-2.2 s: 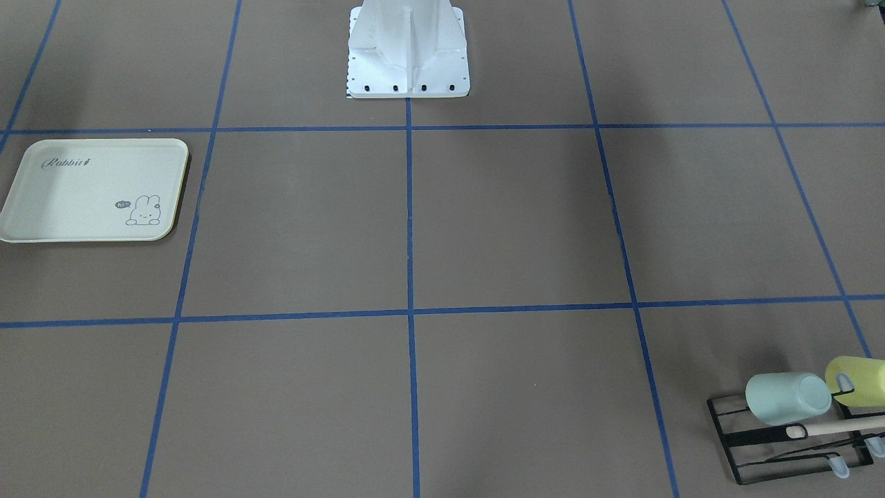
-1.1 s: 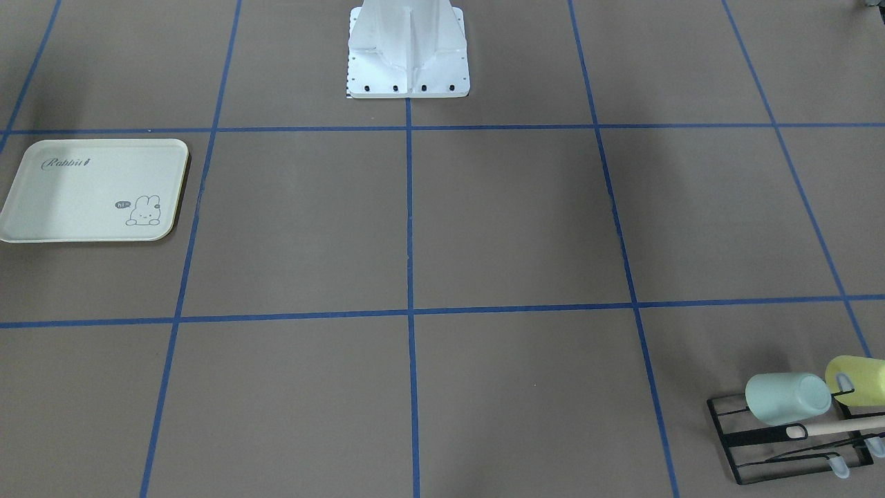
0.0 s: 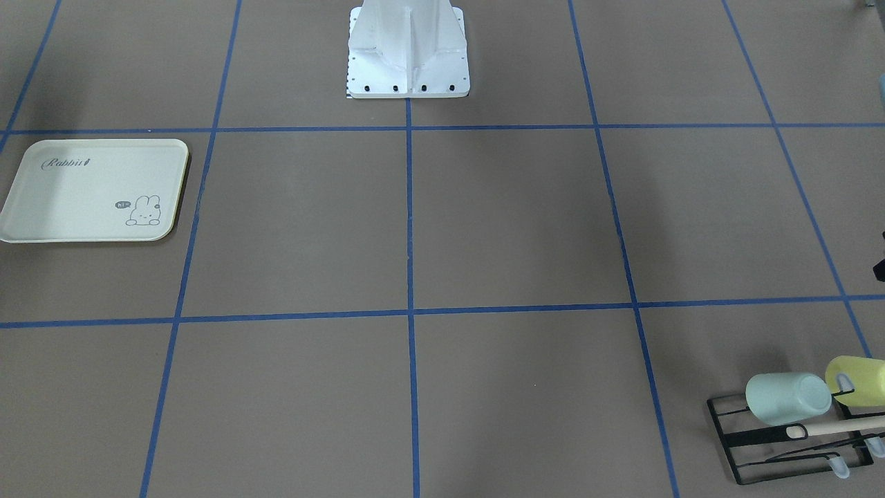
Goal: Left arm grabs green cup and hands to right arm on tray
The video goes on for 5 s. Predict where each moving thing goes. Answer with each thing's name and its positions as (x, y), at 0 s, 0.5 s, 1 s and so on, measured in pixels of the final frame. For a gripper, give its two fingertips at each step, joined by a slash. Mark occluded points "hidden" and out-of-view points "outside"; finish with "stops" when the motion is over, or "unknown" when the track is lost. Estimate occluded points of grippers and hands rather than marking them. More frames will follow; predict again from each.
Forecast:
robot's left gripper: outside/(881, 275) outside/(856, 354) (867, 392)/(804, 375) (853, 394)/(792, 381) (850, 395)/(789, 383) (839, 399)/(778, 386) (830, 401)/(771, 387) (818, 399)/(761, 385) (823, 404)/(766, 391) stops

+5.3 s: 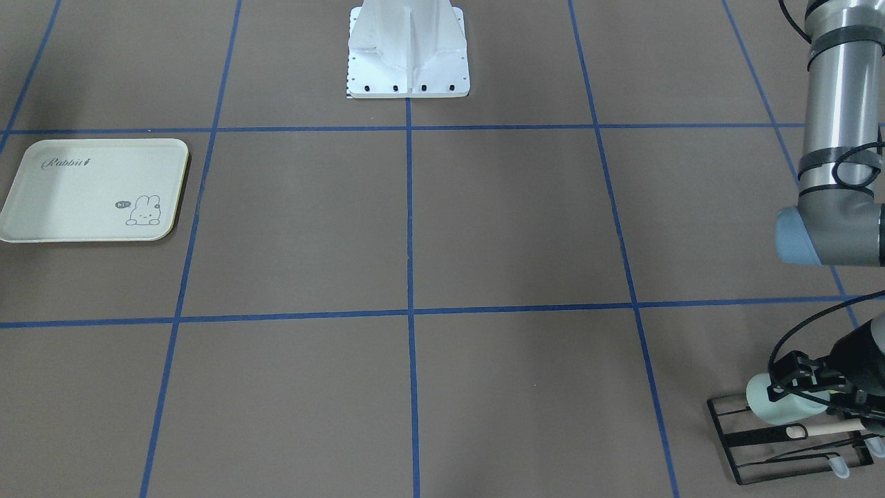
pale green cup: (788, 397) (789, 397) (791, 397) (792, 396) (793, 395) (796, 394) (800, 392) (836, 389) (837, 362) (766, 297) (696, 232)
robot's left gripper: (826, 408)/(772, 396) (830, 410)/(778, 399) (836, 412)/(783, 401) (834, 409)/(781, 398) (831, 405)/(780, 394) (825, 405)/(781, 395) (827, 401)/(782, 390) (880, 399)/(832, 388) outside/(875, 370) (873, 332)/(831, 319) (751, 248)/(709, 225)

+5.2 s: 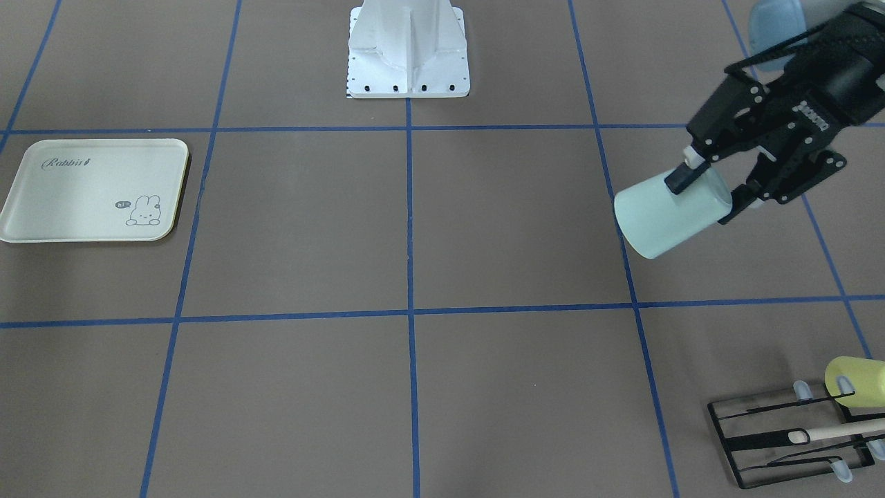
pale green cup: (672, 210) (622, 159) (571, 108) (524, 64) (482, 36) (441, 7) (421, 2) (404, 1) (390, 0) stops
robot's left gripper: (716, 220)/(675, 193) (646, 144)/(608, 111) (589, 89)/(553, 50) (571, 85)/(535, 46) (534, 60)/(502, 18) (483, 19)/outside outside outside outside outside outside
robot's right gripper: outside outside outside outside (143, 103)/(113, 168) (229, 15)/(221, 104) outside/(299, 36) outside outside outside outside

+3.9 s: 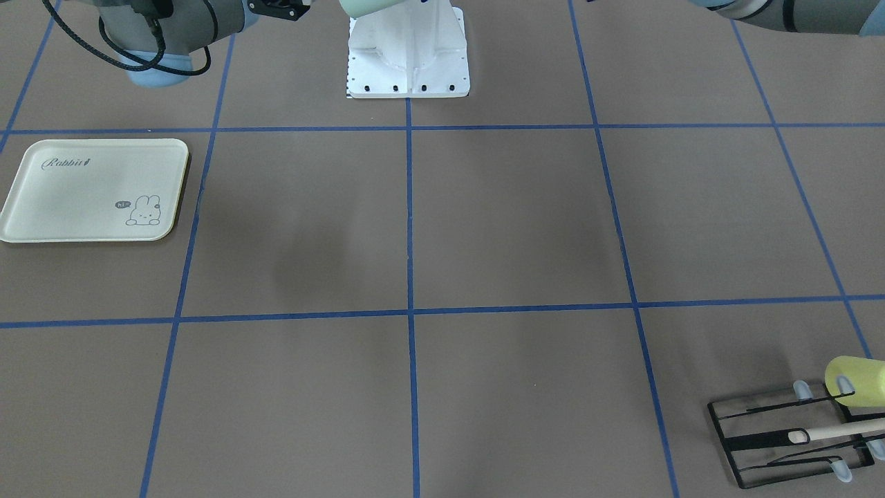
pale green cup: (390, 0) (388, 0) (385, 0) (383, 0) (378, 0) (374, 0) (353, 17) (291, 74) (230, 132) hidden hidden
robot's left gripper: outside outside outside outside outside outside outside (429, 12)/outside (485, 69)/(448, 5) (564, 139)/(508, 94) (704, 192)/(629, 166)
robot's right gripper: outside outside outside outside outside outside outside outside (263, 86)/(263, 89) (134, 185)/(133, 187) outside

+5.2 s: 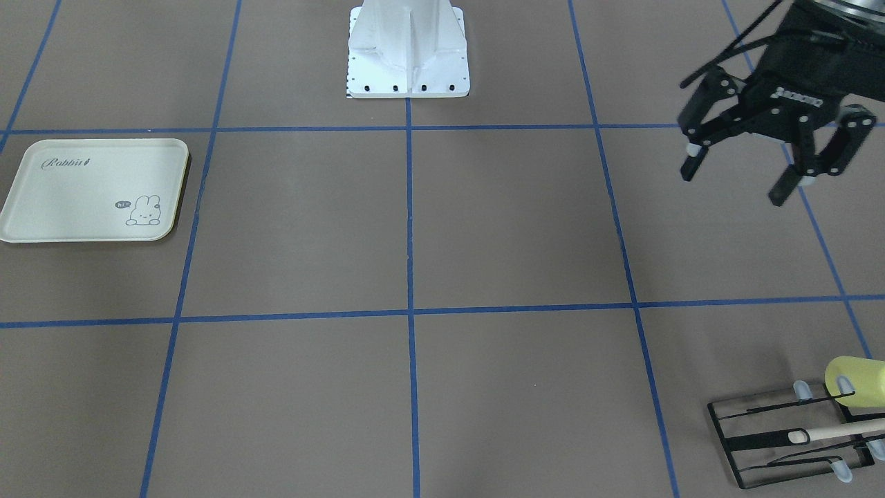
pale green cup: hidden hidden hidden hidden (35, 156) (49, 164) (65, 173) (77, 180) stops
robot's left gripper: (766, 202)/(685, 179) outside/(865, 185) outside outside outside outside stops
robot's right gripper: outside outside outside outside (45, 157)/(43, 157) (82, 168)/(80, 169) (89, 182)/(84, 182) (108, 183)/(75, 186) (78, 175)/(22, 182) outside outside

